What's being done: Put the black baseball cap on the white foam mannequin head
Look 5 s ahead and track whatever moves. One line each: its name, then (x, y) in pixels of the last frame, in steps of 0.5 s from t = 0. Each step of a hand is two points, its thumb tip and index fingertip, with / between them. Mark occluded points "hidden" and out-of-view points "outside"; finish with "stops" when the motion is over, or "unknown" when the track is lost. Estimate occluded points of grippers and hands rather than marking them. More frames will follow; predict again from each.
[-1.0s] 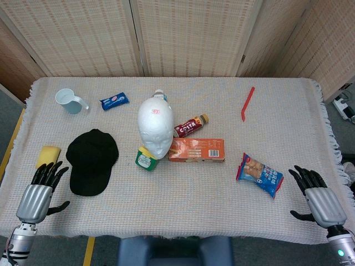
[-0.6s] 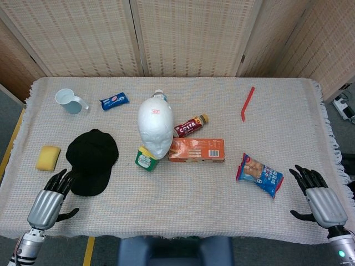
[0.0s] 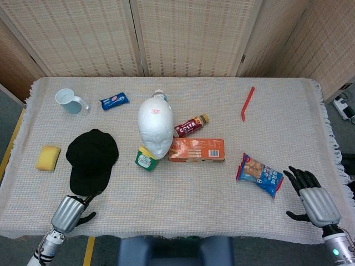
black baseball cap: (92, 161) (92, 161) (92, 161) (92, 161) (92, 160) (93, 156) (92, 149) (91, 145) (91, 131) (101, 110) (134, 107)
left robot hand: (95, 213)/(101, 192) (90, 200)/(94, 187) (87, 199)/(91, 186) (86, 193)/(89, 182) (84, 190)/(87, 177) (81, 184)/(83, 172) (75, 173)/(74, 161) (75, 170)/(73, 157) (71, 160)/(66, 147) (80, 142)/(74, 130) (111, 137)/(108, 126)
right robot hand: (287, 212)/(283, 171) (285, 213)/(281, 172) (282, 212)/(281, 170) (283, 215)/(279, 172) (283, 216)/(279, 173) (282, 216)/(278, 175) (282, 217)/(277, 176) (282, 218)/(277, 177) (283, 218)/(278, 176) (284, 218)/(279, 176) (288, 215)/(284, 172)

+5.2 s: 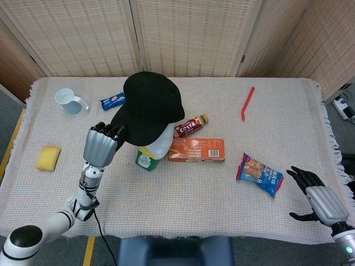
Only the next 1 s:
black baseball cap: (149, 109) (153, 126) (152, 131)
left robot hand: (125, 137)/(124, 126) (132, 153)/(133, 143) (129, 157)/(132, 137)

